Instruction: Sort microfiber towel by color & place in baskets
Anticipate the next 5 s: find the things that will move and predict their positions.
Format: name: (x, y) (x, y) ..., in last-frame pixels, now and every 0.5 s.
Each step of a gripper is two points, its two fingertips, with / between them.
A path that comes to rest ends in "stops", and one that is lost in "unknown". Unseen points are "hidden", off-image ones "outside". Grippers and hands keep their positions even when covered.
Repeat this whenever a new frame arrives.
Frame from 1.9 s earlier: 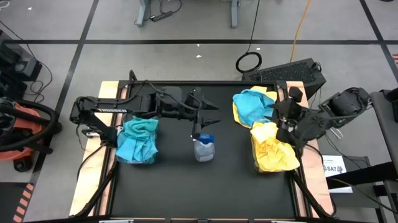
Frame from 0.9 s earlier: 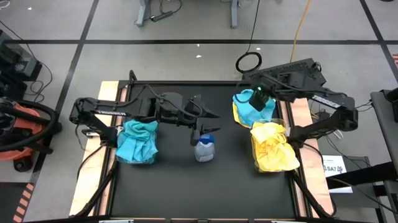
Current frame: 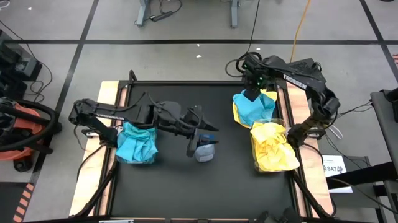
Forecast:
blue microfiber towel: (253, 107) (253, 107) (253, 107) (253, 107) (253, 107) (247, 99) (239, 80) (236, 85) (228, 82) (223, 86) (212, 86)
robot's left gripper: (219, 130)/(218, 142) (218, 137)/(217, 148) (217, 141)/(216, 152) (217, 141)/(216, 151) (219, 140)/(217, 151) (221, 120)/(221, 133) (225, 100)/(227, 112) (222, 81)/(229, 99) (226, 78)/(233, 93) (226, 79)/(229, 86) (212, 74)/(212, 75)
robot's right gripper: (255, 92)/(260, 87) (255, 92)/(259, 88) (256, 94)/(260, 90) (255, 94)/(256, 93) (257, 97)/(257, 97) (253, 82)/(253, 82) (251, 58)/(251, 58) (245, 54)/(245, 54) (234, 63)/(234, 63) (233, 80)/(233, 80) (234, 91)/(234, 91)

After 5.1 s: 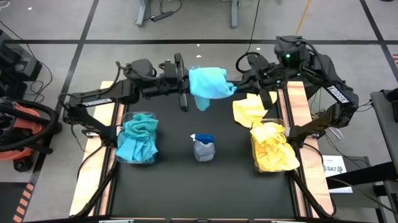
blue microfiber towel: (209, 86) (200, 116) (168, 123) (136, 129) (125, 134) (124, 137) (127, 139) (129, 140) (129, 138) (131, 139) (132, 141)
robot's left gripper: (210, 76)/(210, 77) (206, 102)/(205, 102) (163, 109)/(163, 109) (141, 116)/(141, 116) (136, 126)/(136, 126) (140, 134)/(140, 135) (143, 138)/(143, 138) (143, 137)/(143, 142) (137, 133)/(137, 140) (141, 128)/(142, 135) (142, 130)/(143, 137)
robot's right gripper: (232, 91)/(232, 91) (225, 96)/(224, 90) (230, 103)/(228, 94) (231, 107)/(229, 97) (232, 115)/(229, 105) (233, 121)/(229, 111) (234, 123)/(230, 113) (235, 126)/(230, 115) stops

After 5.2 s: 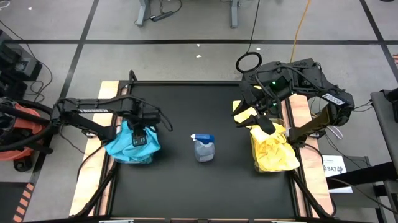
yellow microfiber towel: (253, 106) (253, 106) (253, 106) (253, 106) (253, 106) (253, 106) (253, 106) (253, 107) (253, 108) (252, 110) (245, 108)
robot's left gripper: (140, 129)/(141, 136) (137, 132)/(139, 138) (136, 132)/(138, 138) (143, 128)/(146, 134) (163, 119)/(165, 125) (184, 124)/(182, 132) (191, 131)/(190, 140) (194, 130)/(192, 139) stops
robot's right gripper: (236, 127)/(232, 117) (236, 127)/(232, 117) (236, 127)/(231, 117) (239, 128)/(234, 118) (243, 117)/(242, 106) (243, 122)/(243, 113) (244, 112)/(248, 106) (244, 109)/(249, 104) (242, 115)/(247, 110) (242, 115)/(243, 114) (240, 111)/(240, 111)

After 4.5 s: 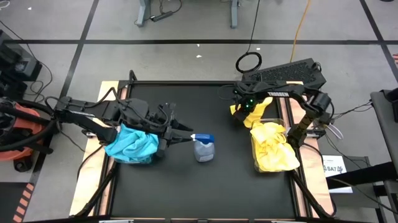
yellow microfiber towel: (252, 110) (245, 108) (243, 105) (263, 121) (273, 133) (274, 136) (272, 138) (271, 137) (272, 142) stops
robot's left gripper: (194, 131)/(192, 140) (194, 129)/(193, 138) (194, 128)/(193, 137) (194, 127)/(193, 137) (194, 125)/(194, 134) (194, 124)/(194, 133) stops
robot's right gripper: (242, 115)/(243, 114) (240, 111)/(240, 111) (245, 100)/(245, 100) (271, 114)/(271, 114) (291, 127)/(291, 127) (282, 128)/(282, 128) (278, 136)/(278, 136) (268, 131)/(268, 131) (266, 138)/(266, 137) (264, 137)/(264, 137) (263, 137)/(264, 135)

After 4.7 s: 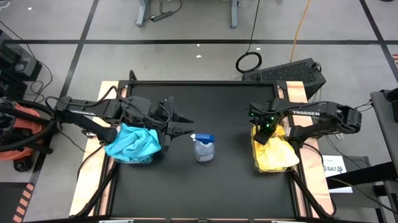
robot's left gripper: (194, 122)/(194, 131) (194, 122)/(194, 131) (194, 122)/(194, 131) (194, 122)/(194, 131) (181, 108)/(182, 118) (169, 105)/(170, 115) (159, 106)/(161, 113) (152, 106)/(154, 112) (151, 109)/(152, 114) (151, 112)/(152, 116) (151, 113)/(152, 118)
robot's right gripper: (264, 137)/(264, 137) (264, 137)/(267, 133) (267, 129)/(271, 124) (269, 110)/(271, 104) (280, 102)/(280, 94) (302, 104)/(300, 95) (293, 110)/(290, 102) (294, 112)/(292, 105) (279, 115)/(277, 109) (264, 116)/(264, 111) (256, 118)/(255, 113)

